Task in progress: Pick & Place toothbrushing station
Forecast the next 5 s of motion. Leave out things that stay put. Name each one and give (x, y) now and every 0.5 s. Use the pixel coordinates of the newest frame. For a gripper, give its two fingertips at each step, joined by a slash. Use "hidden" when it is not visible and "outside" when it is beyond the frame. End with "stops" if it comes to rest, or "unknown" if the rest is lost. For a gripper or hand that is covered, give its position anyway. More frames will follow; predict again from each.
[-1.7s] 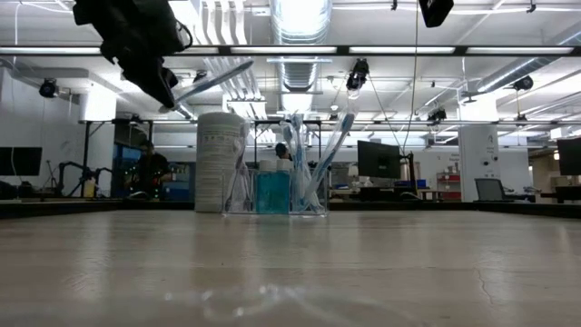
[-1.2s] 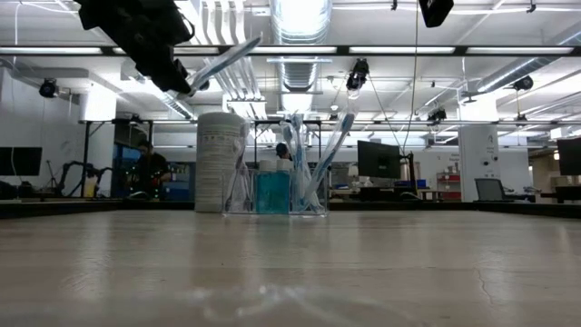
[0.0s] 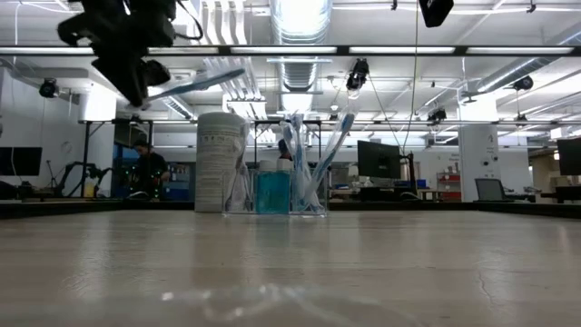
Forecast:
wrapped blue toothbrush: (187, 88) (197, 74) (209, 66) (220, 56) (226, 69) (228, 80) stops
robot's left gripper: (145, 109)/(141, 107) (166, 72)/(163, 70) (166, 79)/(162, 77) (176, 62)/(171, 61) (181, 79)/(176, 78) (181, 82)/(177, 81) stops
robot's right gripper: outside outside outside outside outside (333, 2)/(334, 15) outside/(336, 8) outside outside outside (301, 32)/(298, 36)

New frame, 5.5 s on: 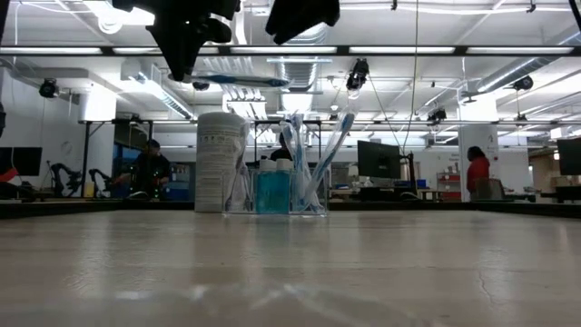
robot's right gripper: (272, 34)/(279, 44) (259, 23)/(269, 36) (254, 18)/(265, 32) (272, 33)/(276, 41) (284, 69)/(287, 72) (275, 87)/(277, 86) (279, 95)/(282, 94) stops

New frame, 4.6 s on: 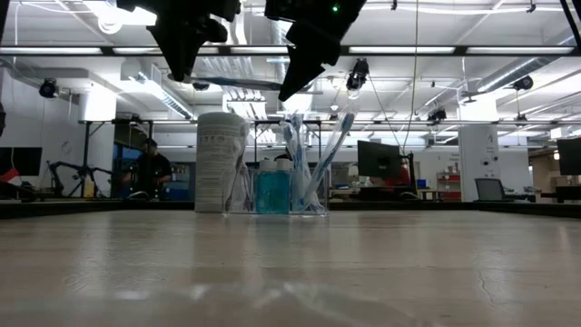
wrapped blue toothbrush: (230, 82) (227, 81) (225, 75) (224, 71) (232, 20) hidden hidden hidden hidden hidden hidden
robot's left gripper: (185, 82)/(181, 82) (188, 82)/(179, 82) (192, 79)/(177, 78) (194, 37)/(183, 37) outside outside outside outside outside outside outside
robot's right gripper: (282, 98)/(282, 98) (279, 96)/(279, 96) (277, 92)/(278, 92) (277, 91)/(278, 91) (284, 48)/(284, 48) (297, 5)/(297, 6) (301, 2)/(301, 2) outside outside (277, 10)/(278, 10) (281, 9)/(281, 9)

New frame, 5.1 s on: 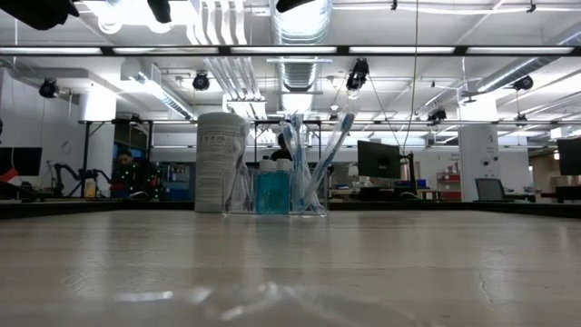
wrapped blue toothbrush: hidden hidden hidden hidden (251, 0) (245, 13) (263, 32) (284, 69) (295, 109) (299, 138) (300, 155)
robot's left gripper: outside outside outside outside outside outside outside (282, 23)/(283, 22) (302, 55)/(303, 54) (308, 91)/(309, 90) (310, 114)/(312, 113)
robot's right gripper: (281, 9)/(281, 9) (280, 8)/(281, 9) (281, 8)/(281, 8) (276, 4)/(279, 6) (279, 5)/(285, 9) outside/(312, 2) outside outside (365, 0)/(369, 8) stops

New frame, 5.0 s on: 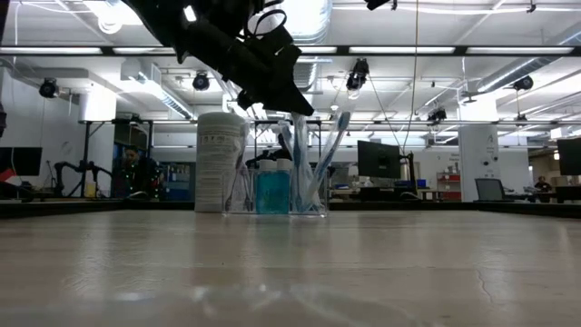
robot's left gripper: (310, 114)/(312, 113) (307, 116)/(311, 114) (307, 117)/(313, 113) (299, 107)/(309, 102) (277, 58)/(286, 49) (248, 8)/outside outside outside (151, 44)/(155, 16) (60, 83)/(76, 68) (23, 96)/(43, 92)

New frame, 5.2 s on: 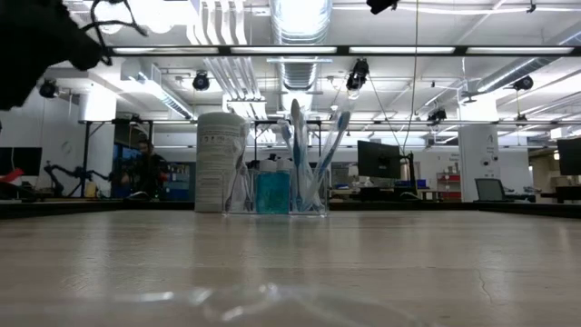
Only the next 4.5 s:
robot's left gripper: (6, 107)/(19, 104) outside outside outside outside outside outside outside outside outside
robot's right gripper: (369, 6)/(373, 13) (373, 27)/(376, 33) (365, 28)/(368, 33) (363, 27)/(365, 31) (365, 30)/(366, 33) (365, 30)/(366, 34) (363, 29)/(367, 35) (344, 11)/(351, 21) stops

